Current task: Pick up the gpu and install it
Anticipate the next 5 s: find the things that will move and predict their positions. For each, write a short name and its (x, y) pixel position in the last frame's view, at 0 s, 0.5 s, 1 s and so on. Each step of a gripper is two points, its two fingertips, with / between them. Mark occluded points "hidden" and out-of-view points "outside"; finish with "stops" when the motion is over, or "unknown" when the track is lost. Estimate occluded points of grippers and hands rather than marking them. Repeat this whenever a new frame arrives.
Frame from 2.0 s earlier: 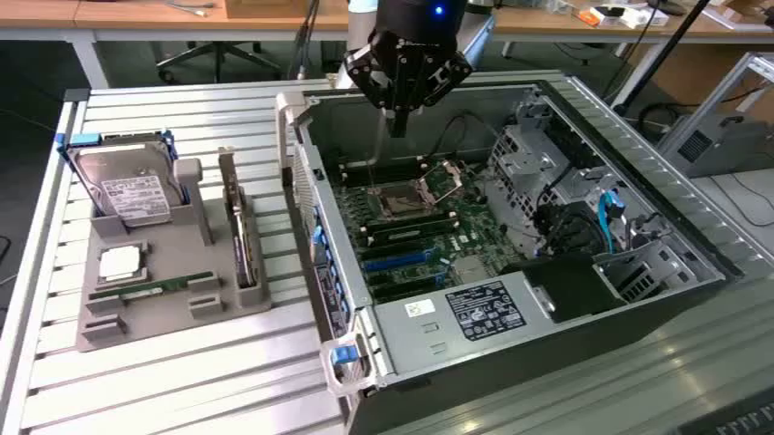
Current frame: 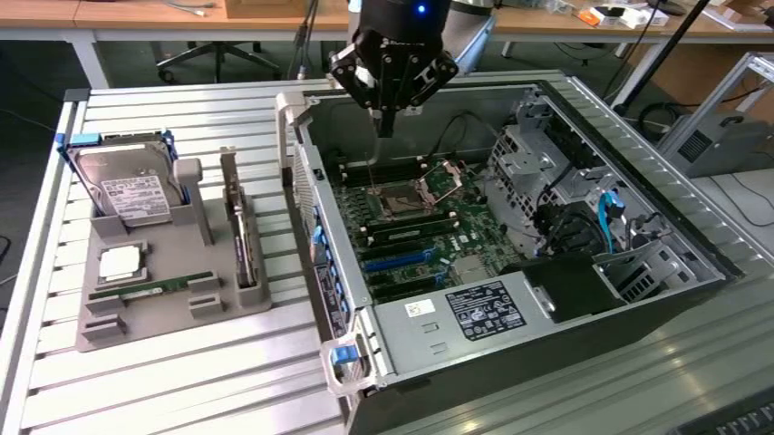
gripper: (383, 130)/(383, 130) (363, 129)/(363, 129) (347, 129)/(347, 129) (321, 130)/(320, 130) (307, 131)/(307, 131) (294, 132)/(293, 132) (275, 133)/(275, 133) (259, 134)/(258, 134) (245, 136)/(245, 136) (233, 137)/(233, 137) (233, 137)/(232, 137)

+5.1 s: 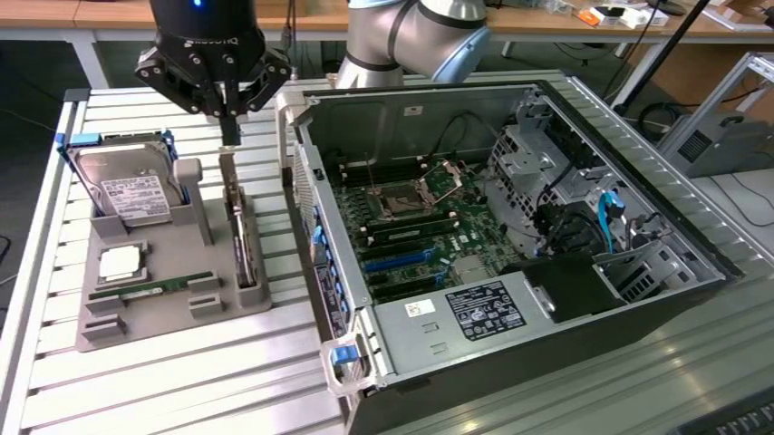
gripper: (233, 137)/(232, 137) (230, 140)/(229, 141) (225, 146)/(224, 146) (221, 155)/(220, 155) (220, 162)/(220, 162) (220, 162)/(220, 162) (220, 162)/(220, 162) (222, 162)/(218, 162) (237, 160)/(202, 163) stops

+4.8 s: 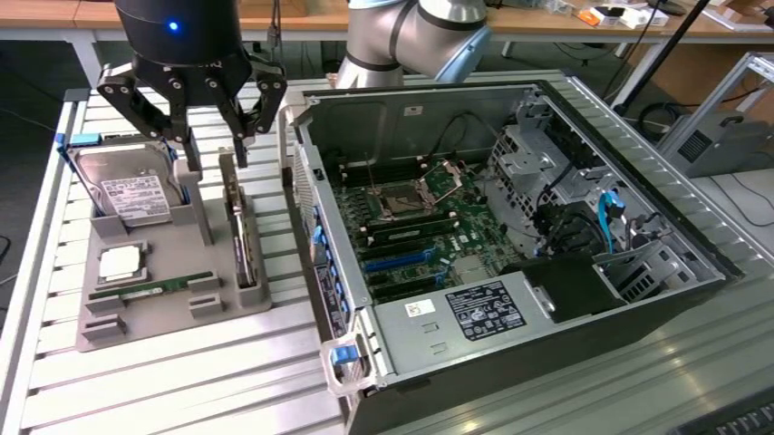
gripper: (241, 159)/(198, 162) (241, 159)/(198, 162) (241, 164)/(200, 168) (242, 171)/(202, 175) (244, 180)/(204, 184) (245, 188)/(206, 192) (246, 196)/(208, 199) (247, 201)/(210, 205) (249, 208)/(212, 211) (250, 215)/(214, 219) (250, 216)/(214, 220)

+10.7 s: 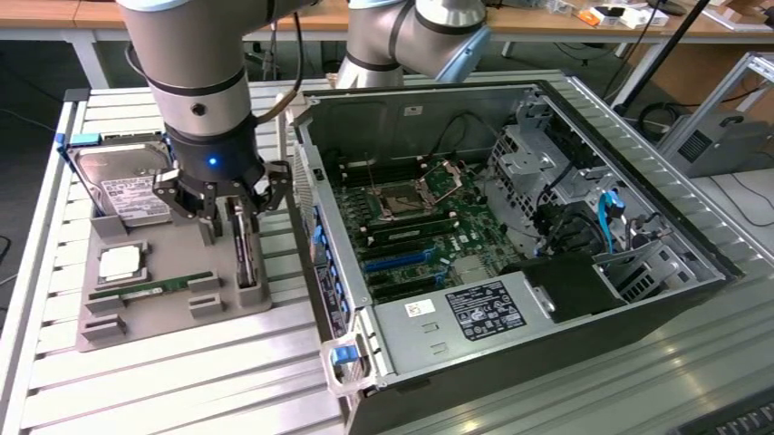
gripper: (254, 225)/(221, 229) (253, 229)/(221, 233) (253, 231)/(221, 235) (255, 231)/(223, 235) (255, 233)/(223, 236) (256, 233)/(224, 237) (258, 233)/(226, 237) (259, 235)/(226, 239) (259, 235)/(226, 239) (257, 236)/(229, 239) (250, 237)/(235, 239)

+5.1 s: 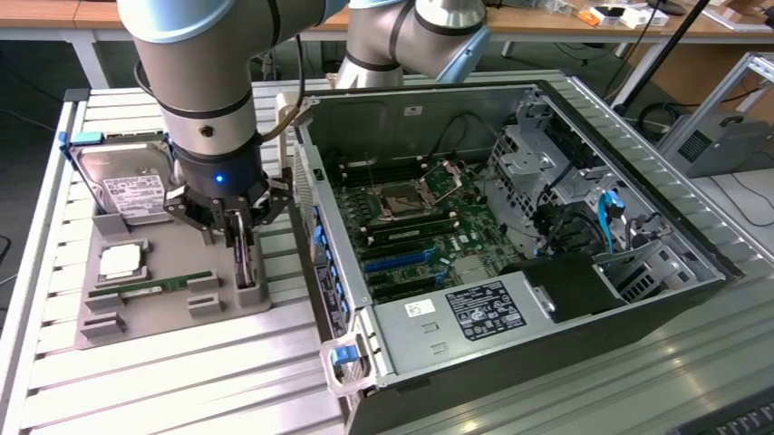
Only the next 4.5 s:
graphics card: (239, 226) (239, 226) (239, 225) (238, 221) (236, 213) (233, 202) (230, 189) (227, 175) (224, 160) (223, 150)
gripper: (250, 237)/(235, 239) (250, 237)/(235, 239) (250, 236)/(235, 237) (249, 230)/(234, 232) (247, 219)/(231, 221) (245, 206)/(228, 208) (242, 193)/(225, 195) (239, 176)/(222, 178) (236, 160)/(218, 161) (233, 142)/(214, 143)

